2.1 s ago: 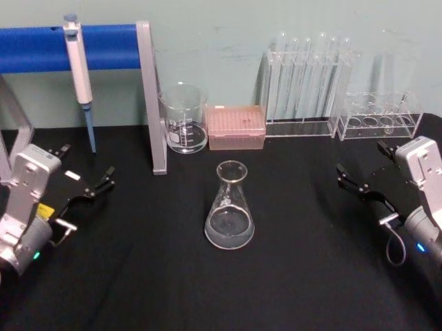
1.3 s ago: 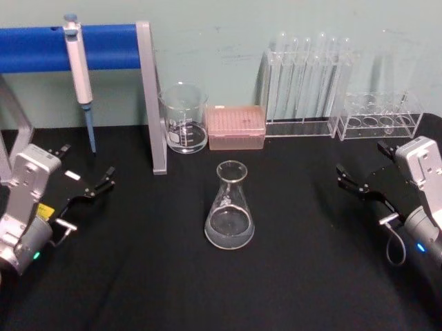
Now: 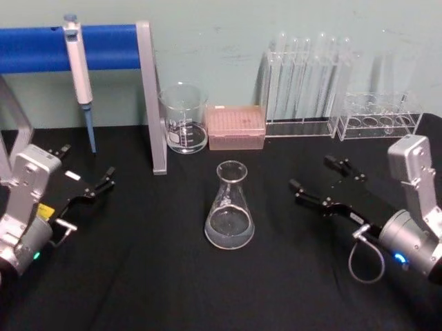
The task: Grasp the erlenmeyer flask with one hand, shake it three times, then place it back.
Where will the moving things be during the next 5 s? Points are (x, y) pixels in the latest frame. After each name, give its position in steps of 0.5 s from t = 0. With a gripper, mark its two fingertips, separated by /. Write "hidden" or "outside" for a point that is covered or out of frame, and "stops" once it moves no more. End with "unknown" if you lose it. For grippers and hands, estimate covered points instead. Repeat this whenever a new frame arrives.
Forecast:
glass erlenmeyer flask: (230, 209) (230, 209) (230, 209) (230, 209) (230, 209) (230, 209) (230, 209) (230, 209) (230, 209) (233, 199) (240, 175)
robot's right gripper: (294, 185)/(328, 162) (255, 203)/(285, 175) (232, 206)/(260, 175) (220, 201)/(249, 171) (212, 197)/(240, 167) (210, 196)/(238, 167) (209, 197)/(238, 167) (211, 194)/(236, 169) (217, 188)/(230, 174) (218, 183)/(231, 169) (226, 152)/(240, 138)

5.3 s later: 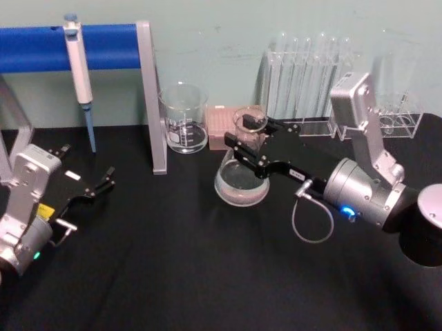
glass erlenmeyer flask: (244, 160) (248, 149) (247, 150) (246, 151) (244, 154) (234, 167) (211, 199) (201, 216) (202, 209) (231, 172) (263, 148)
robot's right gripper: (232, 136)/(248, 121) (239, 123)/(255, 109) (238, 124)/(254, 111) (236, 125)/(252, 111) (235, 126)/(251, 113) (223, 141)/(238, 127) (194, 179)/(206, 160) (181, 200)/(191, 178) (183, 192)/(193, 171) (218, 144)/(232, 128) (254, 121)/(270, 108)

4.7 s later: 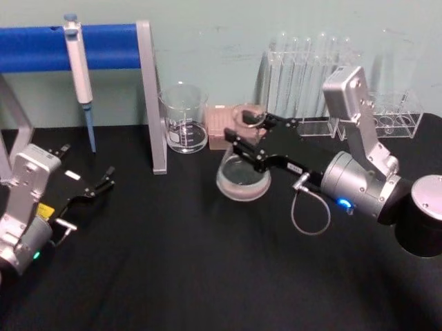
glass erlenmeyer flask: (245, 156) (276, 142) (291, 140) (271, 150) (236, 175) (210, 198) (201, 210) (211, 194) (242, 157) (276, 144) (304, 133)
robot's right gripper: (234, 131)/(249, 117) (265, 118)/(282, 106) (282, 115)/(300, 104) (259, 127)/(275, 114) (217, 153)/(231, 136) (192, 180)/(202, 159) (182, 197)/(190, 174) (193, 172)/(204, 152) (229, 135)/(243, 120) (272, 113)/(290, 103) (301, 107)/(320, 99)

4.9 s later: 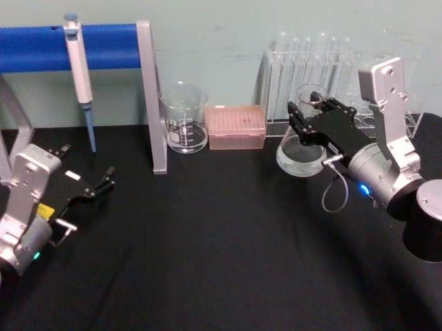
glass erlenmeyer flask: (304, 133) (306, 134) (282, 140) (253, 156) (247, 166) (241, 176) (235, 186) (236, 199) (237, 205) stops
robot's right gripper: (297, 108)/(316, 100) (299, 108)/(318, 100) (272, 115)/(290, 105) (241, 132)/(257, 119) (228, 144)/(241, 129) (225, 151)/(238, 136) (221, 165)/(234, 150) (222, 180)/(234, 166) (222, 185)/(234, 171) stops

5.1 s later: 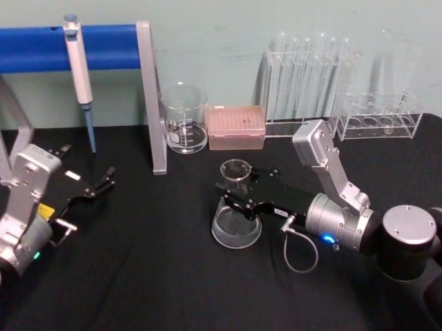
robot's right gripper: (222, 188)/(234, 174) (218, 194)/(239, 170) (216, 197)/(242, 167) (230, 203)/(256, 172) (257, 210)/(281, 177) (273, 192)/(300, 160) (290, 140)/(327, 118) (301, 131)/(342, 119) (298, 157)/(336, 146) (297, 163)/(335, 151) (296, 162)/(334, 151)

